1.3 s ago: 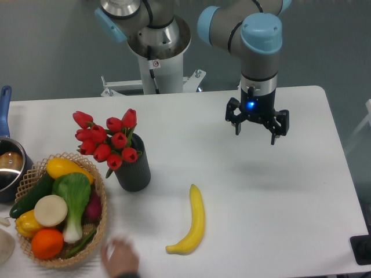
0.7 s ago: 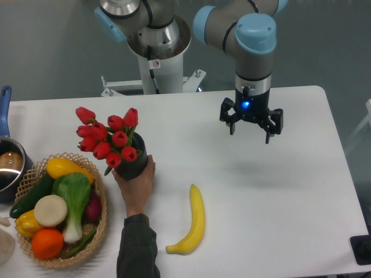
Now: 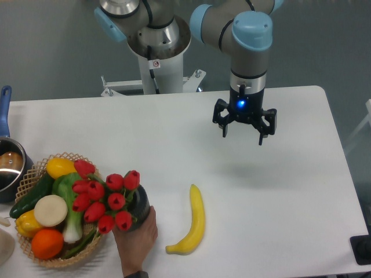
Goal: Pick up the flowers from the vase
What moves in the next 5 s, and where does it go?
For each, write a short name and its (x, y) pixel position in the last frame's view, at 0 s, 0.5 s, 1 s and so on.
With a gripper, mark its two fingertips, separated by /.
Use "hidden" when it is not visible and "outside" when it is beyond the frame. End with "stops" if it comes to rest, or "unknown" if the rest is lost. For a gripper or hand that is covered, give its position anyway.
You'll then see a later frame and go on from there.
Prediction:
red tulip bouquet: (106, 197) (106, 199) (106, 199) (106, 199) (104, 198) (100, 196) (97, 194) (101, 184) (114, 162) (167, 158) (238, 163)
gripper: (260, 141)/(227, 134) (238, 156)/(204, 145) (176, 174)/(146, 154) (151, 190)/(123, 166) (133, 207)/(107, 181) (107, 199)/(106, 198) (119, 199)/(119, 199) (112, 177)/(112, 177) (126, 161)/(126, 161) (160, 148)/(160, 148) (259, 154)/(259, 154)

